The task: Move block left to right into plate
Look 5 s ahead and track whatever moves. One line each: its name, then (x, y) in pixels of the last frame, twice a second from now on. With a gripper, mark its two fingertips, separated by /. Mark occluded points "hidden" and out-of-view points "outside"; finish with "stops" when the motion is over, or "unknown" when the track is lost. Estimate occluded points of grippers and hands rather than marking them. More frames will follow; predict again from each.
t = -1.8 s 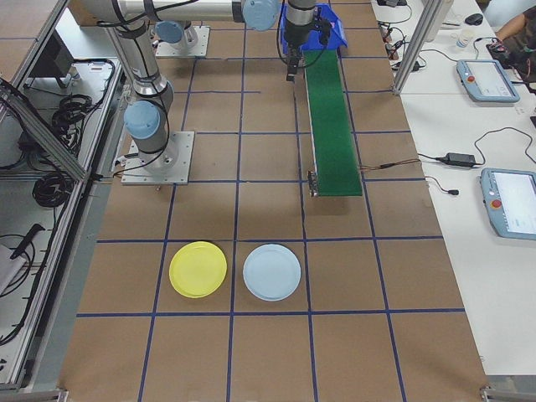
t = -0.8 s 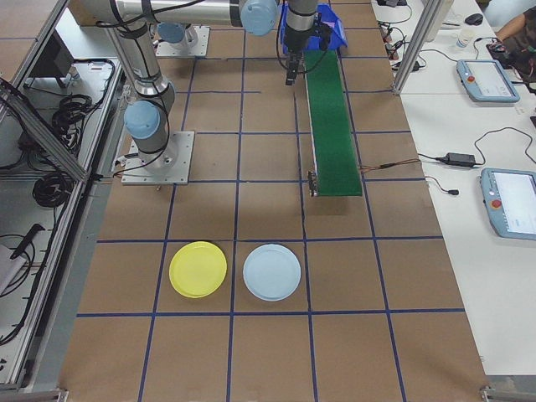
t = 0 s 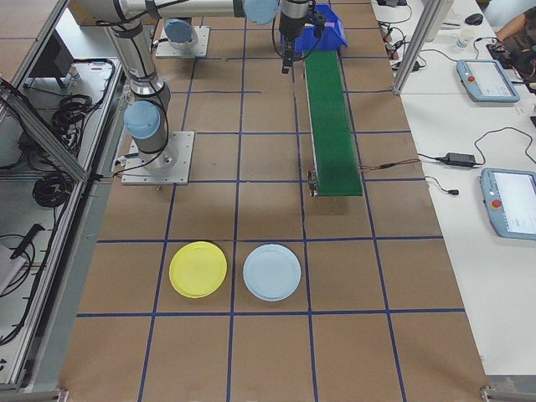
yellow block: hidden hidden hidden hidden hidden (322, 8) (322, 33) (322, 56) (322, 60) (322, 65) (323, 70)
robot's left gripper: (311, 2)/(312, 13) (313, 19)/(313, 29) (312, 27)/(312, 36) (311, 33)/(310, 38) (316, 23)/(316, 28) (325, 11)/(325, 17) (328, 38)/(327, 44) (325, 52)/(325, 63) (325, 50)/(325, 60) (330, 30)/(331, 39) (335, 13)/(336, 22)
robot's right gripper: (286, 56)/(285, 73) (287, 56)/(286, 73) (286, 57)/(286, 74) (287, 58)/(286, 75) (287, 59)/(287, 76) (287, 59)/(287, 76) (288, 60)/(288, 76) (288, 61)/(288, 77) (288, 63)/(288, 80) (288, 64)/(290, 81) (303, 69)/(306, 86)

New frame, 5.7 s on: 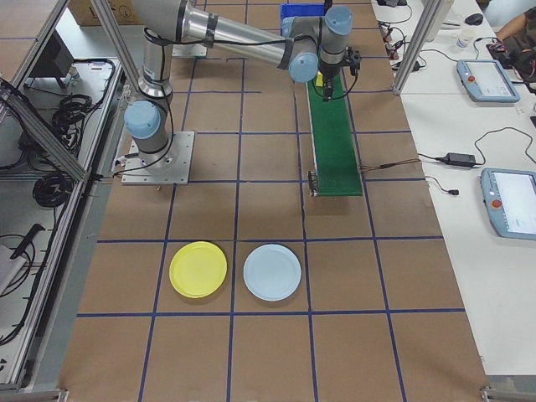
yellow block: (324, 77) (325, 83) (326, 88) (327, 93) (328, 99) (329, 104) (332, 107) (332, 121) (324, 156) (296, 204) (267, 252)
purple block: hidden hidden hidden hidden hidden hidden hidden hidden (322, 61) (322, 66) (323, 72)
robot's left gripper: (331, 19)/(330, 29) (328, 29)/(326, 36) (329, 31)/(328, 36) (330, 16)/(328, 21) (321, 10)/(320, 15) (321, 36)/(320, 42) (322, 46)/(321, 57) (320, 31)/(319, 43) outside/(303, 7) outside outside
robot's right gripper: (326, 81)/(326, 100) (329, 84)/(329, 103) (329, 84)/(328, 104) (329, 85)/(327, 105) (330, 86)/(328, 106) (329, 88)/(326, 108) (329, 108)/(329, 117) (337, 111)/(338, 120) (323, 154)/(328, 164) (290, 213)/(293, 225) (266, 248)/(268, 262)

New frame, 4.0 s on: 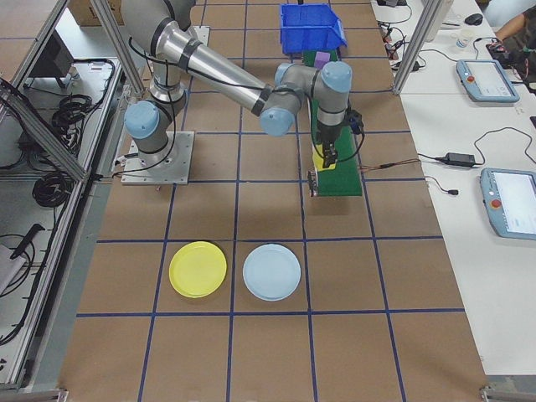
yellow block: (324, 157) (295, 206) (266, 252) (239, 255) (212, 258) (200, 260) stops
purple block: (322, 61) (322, 67) (323, 72) (324, 77) (325, 82) (325, 86) (326, 90) (327, 95) (328, 101) (329, 106) (330, 113)
robot's left gripper: outside/(302, 6) outside outside outside outside outside outside outside outside stops
robot's right gripper: (322, 157)/(326, 168) (288, 215)/(291, 228) (265, 249)/(267, 264) (221, 274)/(219, 290) (208, 260)/(202, 275) (206, 252)/(200, 267) (203, 251)/(193, 278) (207, 250)/(198, 277) (248, 212)/(247, 238) (292, 153)/(292, 175) (308, 113)/(307, 134)

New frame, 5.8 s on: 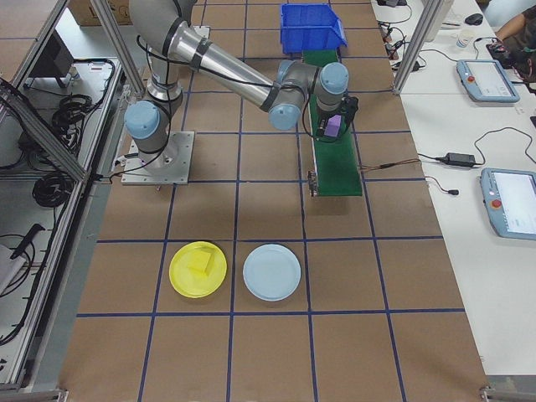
purple block: (332, 125) (333, 130) (334, 136) (336, 137) (337, 138) (320, 170) (299, 208) (284, 240) (278, 260) (275, 267) (275, 268)
robot's right gripper: (326, 112)/(321, 133) (334, 117)/(327, 138) (339, 127)/(334, 143) (339, 136)/(338, 146) (339, 140)/(342, 150) (324, 186)/(329, 196) (297, 218)/(301, 229) (284, 241)/(287, 254) (276, 252)/(283, 278) (274, 255)/(282, 280) (279, 212)/(283, 237)

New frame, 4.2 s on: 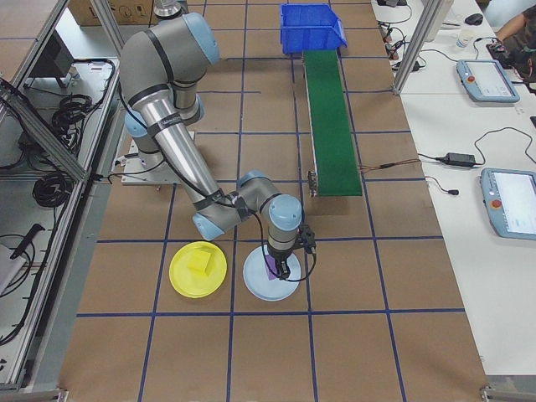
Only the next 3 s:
robot's right gripper: (275, 255)/(282, 280) (274, 250)/(281, 275) (284, 191)/(287, 215) (288, 139)/(288, 160) (285, 98)/(285, 116) (281, 67)/(280, 84) (278, 62)/(278, 79)

